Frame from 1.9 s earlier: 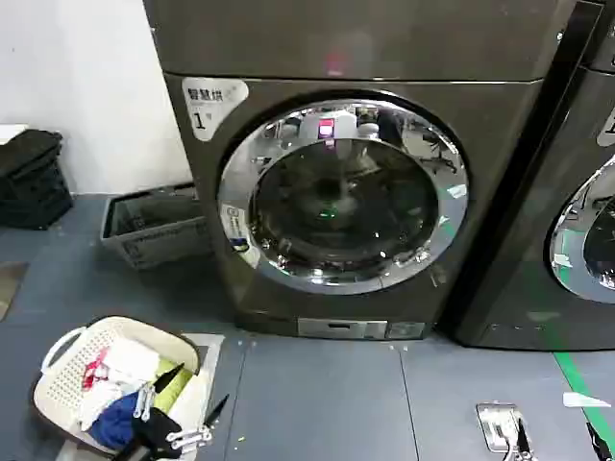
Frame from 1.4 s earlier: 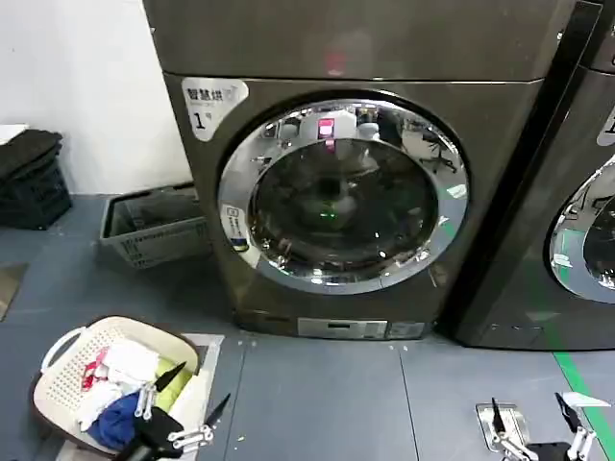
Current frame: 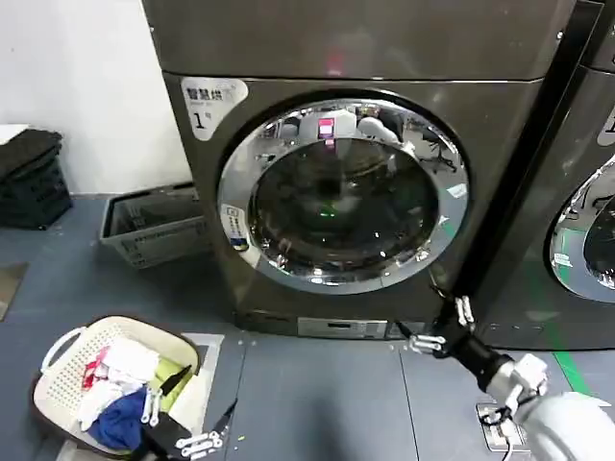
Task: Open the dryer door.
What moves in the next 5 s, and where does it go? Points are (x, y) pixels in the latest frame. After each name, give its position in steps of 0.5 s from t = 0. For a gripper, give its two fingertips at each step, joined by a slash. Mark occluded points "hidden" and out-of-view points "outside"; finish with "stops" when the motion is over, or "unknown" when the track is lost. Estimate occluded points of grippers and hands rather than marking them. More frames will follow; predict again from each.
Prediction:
round chrome-rimmed glass dryer door: (343, 196) (343, 196) (343, 196) (343, 196) (343, 196) (343, 196) (343, 196) (343, 196) (342, 199) (341, 205) (341, 215)
robot's left gripper: (200, 366)/(237, 392) (199, 365)/(238, 391) (199, 364)/(238, 389) (199, 364)/(238, 389) (199, 364)/(238, 389) (198, 364)/(238, 389) (198, 364)/(237, 389) (196, 364)/(236, 388) (194, 363)/(234, 387) (174, 351)/(212, 371) (140, 332)/(179, 349)
robot's right gripper: (377, 300)/(405, 277) (337, 276)/(362, 252) (299, 258)/(323, 233) (274, 249)/(296, 224) (259, 244)/(281, 219) (241, 244)/(262, 218) (226, 244)/(247, 218) (218, 248)/(239, 221) (215, 257)/(234, 229) (218, 280)/(234, 248) (224, 305)/(238, 268)

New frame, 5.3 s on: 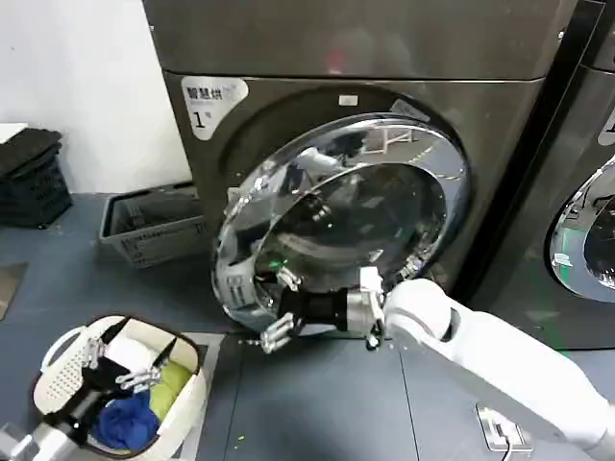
round chrome-rimmed glass dryer door: (341, 224) (345, 245) (351, 252) (353, 255) (354, 256) (359, 263) (379, 283) (458, 293) (537, 302) (572, 283) (568, 259)
robot's left gripper: (136, 318)/(173, 335) (143, 293)/(177, 311) (197, 272)/(225, 294) (250, 253)/(273, 280) (288, 237)/(309, 266) (325, 238)/(344, 270) (359, 239)/(376, 273) (401, 249)/(418, 286) (454, 260)/(469, 302) (499, 261)/(515, 305) (538, 260)/(556, 305)
robot's right gripper: (230, 333)/(242, 291) (253, 365)/(262, 317) (300, 369)/(313, 321) (383, 324)/(410, 292) (594, 347)/outside outside outside outside stops

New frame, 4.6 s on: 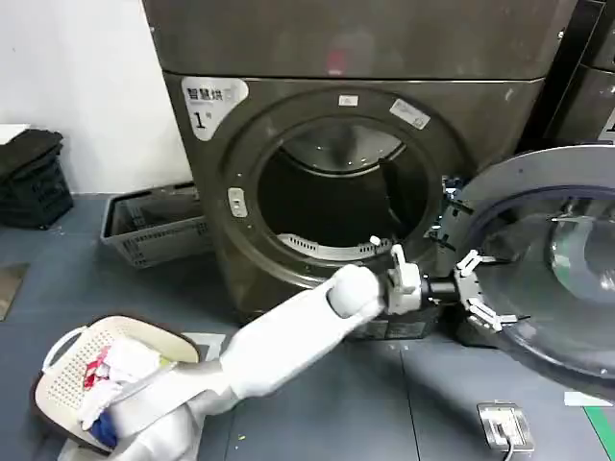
round chrome-rimmed glass dryer door: (573, 276) (567, 255) (569, 263) stops
robot's left gripper: (510, 261)/(526, 306) (538, 259)/(555, 305) (533, 262)/(550, 308) (512, 275)/(529, 323) (447, 278)/(464, 326) (339, 273)/(359, 315) (245, 276)/(272, 299) (186, 314)/(217, 320) (150, 329)/(183, 322) (120, 343)/(154, 326) (87, 346)/(120, 321)

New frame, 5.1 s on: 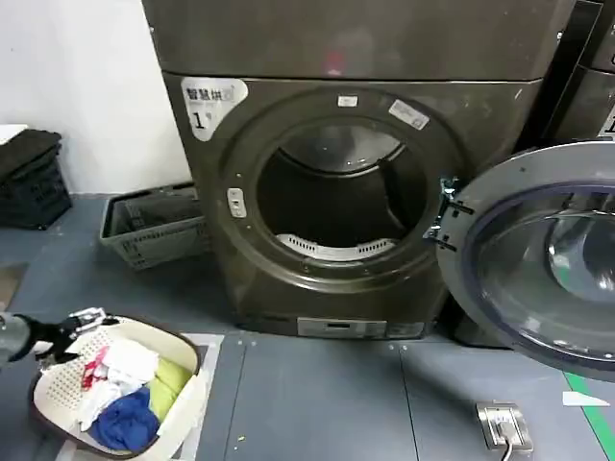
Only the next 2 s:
robot's left gripper: (85, 347)/(117, 320) (55, 360)/(88, 330) (51, 364)/(83, 333) (53, 369)/(86, 338) (57, 370)/(91, 341)

